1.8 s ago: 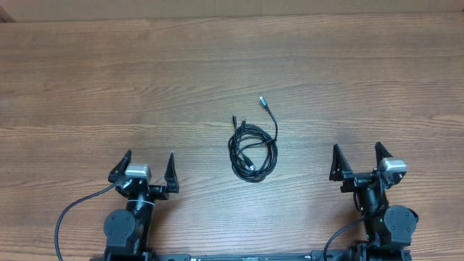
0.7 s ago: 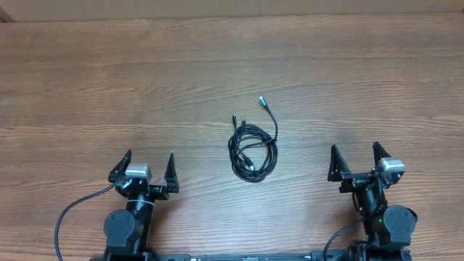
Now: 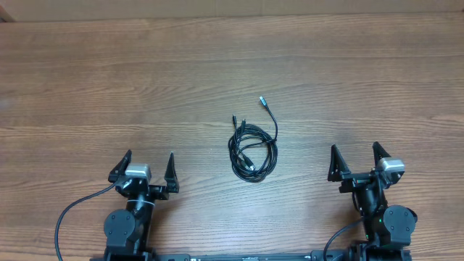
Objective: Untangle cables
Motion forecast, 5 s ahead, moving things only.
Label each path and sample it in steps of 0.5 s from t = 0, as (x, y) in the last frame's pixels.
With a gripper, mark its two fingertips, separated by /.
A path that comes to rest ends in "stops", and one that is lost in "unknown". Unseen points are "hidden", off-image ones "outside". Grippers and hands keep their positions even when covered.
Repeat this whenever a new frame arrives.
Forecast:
robot's left gripper: (132, 152)/(170, 154) (132, 152)/(170, 154) (132, 152)/(170, 154) (132, 152)/(170, 154) (132, 152)/(170, 154) (132, 152)/(170, 154) (132, 152)/(170, 154) (132, 152)/(170, 154) (132, 152)/(170, 154) (130, 152)/(169, 154) (116, 145)/(158, 146)

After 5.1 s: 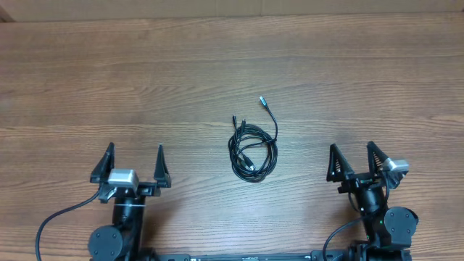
robot's left gripper: (115, 143)/(159, 145) (118, 141)/(162, 149) (120, 156)/(172, 184) (125, 162)/(177, 195) (156, 127)/(196, 161) (172, 121)/(205, 145) (175, 122)/(206, 144) (183, 142)/(210, 153) (202, 140)/(203, 140) (207, 141)/(209, 141) (218, 150)/(230, 150)
robot's right gripper: (334, 147)/(367, 143) (316, 176)/(351, 144) (312, 215)/(344, 168) (316, 215)/(349, 167) (315, 196)/(345, 151) (307, 166)/(312, 124) (306, 151)/(301, 122) stops

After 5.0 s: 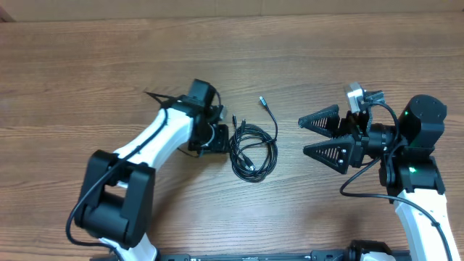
coiled black cable bundle: (253, 149) (253, 149) (253, 149) (253, 149) (253, 149) (254, 149) (255, 148) (250, 148) (248, 147) (231, 144) (213, 141)
robot's left gripper: (218, 150)/(230, 150) (229, 151)/(239, 151) (230, 150)/(240, 150) (229, 151)/(238, 151) (226, 155)/(237, 154) (232, 154)/(232, 154) (233, 149)/(233, 149) (222, 143)/(224, 143) (222, 146)/(236, 147) (231, 148)/(231, 148) (185, 135)/(185, 135)
robot's right gripper: (306, 149)/(300, 122) (306, 149)/(300, 122) (306, 149)/(300, 122) (305, 149)/(300, 122) (297, 133)/(300, 131) (302, 138)/(302, 138) (282, 154)/(282, 154) (263, 159)/(263, 159) (269, 143)/(274, 147) (266, 155)/(271, 159) (236, 155)/(240, 158)

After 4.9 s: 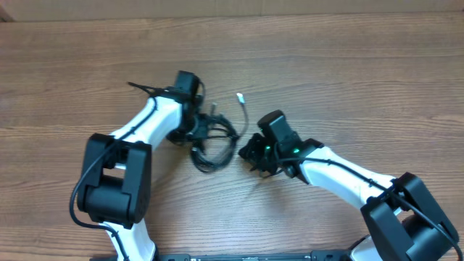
coiled black cable bundle: (215, 141) (209, 141) (203, 142) (198, 142) (198, 143) (198, 144) (196, 145) (195, 146) (196, 145) stops
robot's left gripper: (196, 137)/(196, 137) (176, 133)/(178, 133) (182, 128)/(190, 127) (200, 137)/(209, 135) (214, 133)/(220, 132) (212, 137)/(217, 136) (210, 139)/(216, 138) (201, 141)/(206, 139) (204, 146)/(210, 143) (208, 144)/(210, 143) (211, 142)/(211, 142)
robot's right gripper: (241, 155)/(245, 158) (234, 147)/(242, 151) (244, 142)/(249, 145) stops

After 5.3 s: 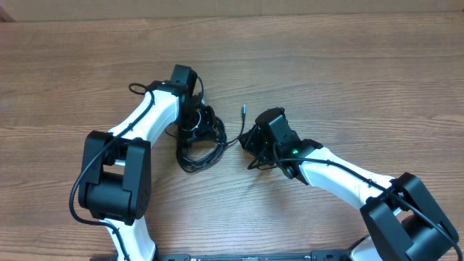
robot's left gripper: (215, 137)/(215, 137) (212, 145)/(221, 143) (208, 151)/(216, 152) (210, 157)/(214, 157) (214, 158)/(214, 158) (218, 161)/(219, 162) (220, 162)/(220, 162) (214, 159)/(222, 162) (196, 153)/(208, 152) (193, 164)/(207, 158) (190, 159)/(192, 158)
robot's right gripper: (243, 140)/(248, 143) (247, 138)/(252, 143) (244, 138)/(249, 143) (240, 142)/(245, 147) (239, 140)/(243, 145) (239, 137)/(244, 143) (243, 137)/(245, 140) (241, 134)/(246, 140) (246, 120)/(256, 129) (238, 125)/(245, 130) (238, 123)/(238, 123)

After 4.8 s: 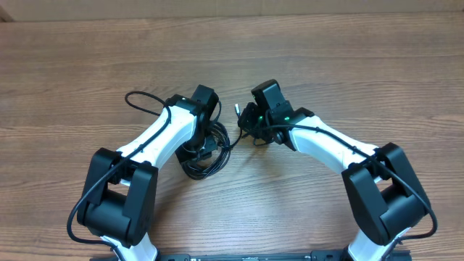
coiled black cable bundle: (207, 149) (205, 150) (199, 149) (192, 146) (192, 145) (195, 145) (204, 144) (213, 144) (221, 139) (220, 138) (226, 136)
robot's left gripper: (194, 161)/(199, 159) (186, 165)/(186, 165) (175, 153)/(175, 153) (177, 123)/(177, 123) (162, 120)/(173, 116) (174, 145)/(178, 144) (189, 148)/(189, 148) (224, 138)/(224, 138) (238, 120)/(238, 120) (194, 133)/(206, 131) (199, 137)/(205, 135)
robot's right gripper: (241, 123)/(243, 123) (235, 135)/(235, 135) (223, 155)/(223, 155) (202, 161)/(202, 161) (207, 152)/(216, 151) (208, 164)/(217, 160) (230, 166)/(240, 161) (247, 160)/(254, 158) (260, 148)/(270, 145) (243, 158)/(252, 150) (244, 159)/(254, 149)

